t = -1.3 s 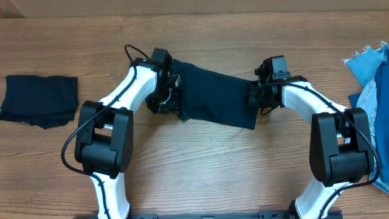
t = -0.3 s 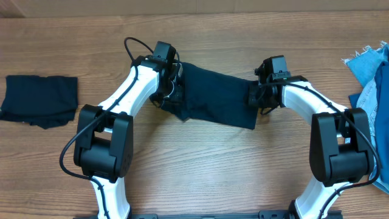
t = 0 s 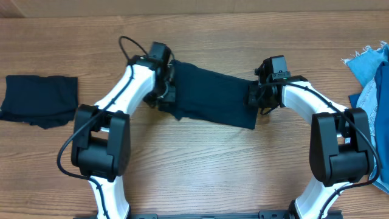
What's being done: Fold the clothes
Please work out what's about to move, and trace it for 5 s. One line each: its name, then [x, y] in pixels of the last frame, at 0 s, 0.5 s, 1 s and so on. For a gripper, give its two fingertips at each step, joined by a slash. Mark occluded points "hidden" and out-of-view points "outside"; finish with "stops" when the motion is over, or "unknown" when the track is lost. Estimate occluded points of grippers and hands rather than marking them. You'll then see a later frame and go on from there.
dark navy garment: [210, 94] [212, 95] [214, 96] [217, 98] [221, 100] [222, 101] [254, 100] [258, 101] [244, 100] [242, 99] [241, 100]
robot's left gripper: [165, 102]/[166, 102] [147, 101]/[153, 101] [190, 78]/[190, 78] [185, 76]/[185, 76] [167, 45]/[171, 45] [137, 44]/[156, 46] [133, 57]/[152, 60] stops
robot's right gripper: [250, 103]/[251, 103] [248, 104]/[257, 105] [240, 119]/[243, 120] [247, 128]/[249, 129] [244, 113]/[261, 115] [262, 105]/[278, 116] [277, 114]/[277, 114] [270, 88]/[270, 88] [234, 94]/[238, 94] [221, 99]/[227, 98] [235, 116]/[235, 116]

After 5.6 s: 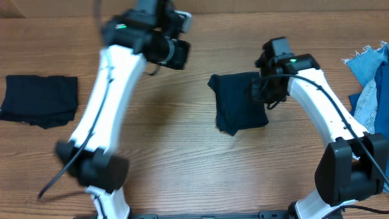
dark navy garment: [239, 102] [239, 102] [239, 102] [239, 102] [239, 102] [232, 103] [202, 106] [201, 107] [196, 111] [190, 115] [191, 118]
robot's left gripper: [182, 58]/[182, 58] [227, 88]/[227, 88] [219, 75]/[221, 75] [227, 122]/[227, 122] [202, 81]/[213, 83] [91, 66]/[103, 63] [33, 95]/[52, 86] [35, 96]/[54, 87] [52, 97]/[78, 87] [152, 112]/[162, 108] [168, 117]/[183, 107]
robot's right gripper: [253, 100]/[253, 100] [253, 117]/[253, 117] [257, 111]/[257, 111] [251, 96]/[251, 96] [265, 80]/[278, 85] [256, 101]/[256, 101] [230, 109]/[230, 109] [221, 96]/[221, 96] [211, 98]/[216, 98] [235, 81]/[256, 86] [236, 88]/[256, 92]

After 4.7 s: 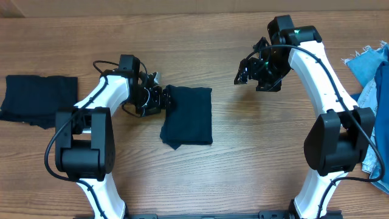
dark navy garment: [188, 116] [194, 119] [197, 119] [196, 116] [180, 110] [175, 111] [171, 114] [172, 115] stops
robot's left gripper: [159, 112]/[175, 106] [177, 126]/[189, 118] [177, 133]/[190, 122] [184, 119]/[184, 119] [170, 108]/[171, 108] [161, 111]/[164, 110] [132, 111]/[146, 107] [148, 83]/[151, 83] [151, 114]/[151, 114] [136, 107]/[148, 106] [135, 104]/[152, 103]
robot's right gripper: [235, 84]/[256, 90] [237, 88]/[256, 92] [237, 89]/[256, 93] [237, 88]/[256, 92] [237, 88]/[256, 92] [234, 87]/[258, 91] [212, 97]/[230, 97] [208, 139]/[214, 139] [193, 128]/[196, 128] [202, 92]/[211, 92] [207, 114]/[219, 116]

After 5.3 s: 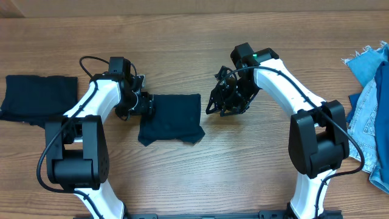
dark navy garment: [171, 119] [171, 119] [171, 119] [171, 119] [173, 124] [176, 129] [180, 122] [183, 115] [187, 113] [191, 115] [185, 113]
robot's left gripper: [136, 112]/[154, 111] [130, 97]/[146, 94] [152, 86]/[169, 88] [145, 78]/[153, 81] [153, 106]/[153, 106] [162, 114]/[162, 114] [161, 115]/[161, 115] [156, 109]/[159, 109] [160, 96]/[175, 96] [172, 102]/[184, 105] [184, 108]/[184, 108]
robot's right gripper: [207, 114]/[220, 116] [206, 109]/[225, 110] [237, 93]/[255, 102] [233, 106]/[241, 110] [202, 124]/[205, 124] [212, 135]/[216, 136] [195, 134]/[195, 134] [215, 91]/[222, 92] [228, 93]/[240, 95] stops

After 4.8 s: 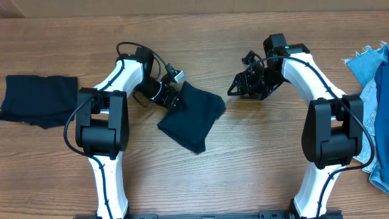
dark navy garment: [193, 116] [171, 106] [109, 54] [47, 44] [41, 85] [40, 91] [40, 93] stops
robot's left gripper: [179, 106]/[186, 108] [163, 98]/[163, 98] [100, 49]/[101, 49] [45, 38]/[45, 37] [19, 84]/[20, 83] [24, 100]/[31, 88] [13, 75]/[15, 74] [33, 91]/[33, 91] [6, 76]/[20, 68] [53, 94]/[64, 90] [15, 76]/[32, 70]
robot's right gripper: [229, 95]/[241, 97] [229, 95]/[241, 98] [229, 97]/[241, 99] [230, 101]/[242, 104] [231, 104]/[243, 108] [231, 105]/[243, 108] [232, 100]/[244, 103] [234, 107]/[246, 111] [233, 104]/[245, 107] stops

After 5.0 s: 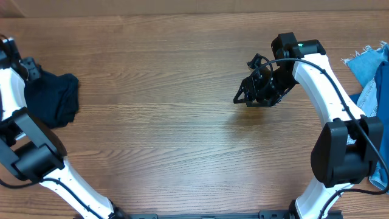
robot's left gripper: [15, 76]/[32, 70] outside/[8, 36] [60, 98]/[106, 99] [58, 99]/[103, 99] [58, 99]/[103, 99] [57, 99]/[103, 99] [57, 99]/[103, 99] [57, 99]/[103, 99] [57, 99]/[103, 99] [57, 99]/[103, 99] [97, 111]/[133, 118]
robot's right gripper: [235, 103]/[247, 106] [234, 95]/[246, 95] [275, 57]/[312, 50] [267, 74]/[300, 69] [300, 83]/[345, 74] [308, 114]/[351, 113] [288, 137]/[324, 135] [277, 143]/[309, 142] [275, 144]/[305, 143] stops

